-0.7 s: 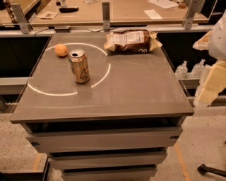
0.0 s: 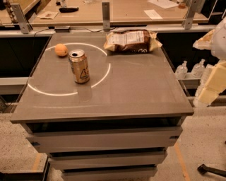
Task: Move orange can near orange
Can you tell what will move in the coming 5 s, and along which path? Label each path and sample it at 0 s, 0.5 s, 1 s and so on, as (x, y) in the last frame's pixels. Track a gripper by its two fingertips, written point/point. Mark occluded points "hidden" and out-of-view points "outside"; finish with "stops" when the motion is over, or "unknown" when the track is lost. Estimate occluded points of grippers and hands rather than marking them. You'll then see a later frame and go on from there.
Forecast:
robot gripper: (198, 104)/(195, 45) (192, 104)/(192, 50) (187, 104)/(190, 55) (177, 104)/(184, 58) (161, 101)/(178, 56) (151, 101)/(171, 58) (140, 98)/(163, 58) (126, 91)/(151, 56) (106, 82)/(134, 51) (101, 84)/(131, 53) (91, 87)/(124, 57)

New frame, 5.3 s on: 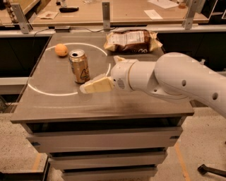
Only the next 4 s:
orange soda can: (79, 66) (79, 66) (79, 66) (79, 66) (77, 65) (74, 63) (72, 60) (68, 54) (63, 49)
robot gripper: (82, 89)/(115, 58) (72, 91)/(106, 61) (68, 90)/(100, 62) (67, 86)/(98, 60) (61, 78)/(87, 57) (57, 69)/(76, 54) (57, 65)/(73, 52) (54, 58)/(71, 46) (49, 53)/(66, 41)

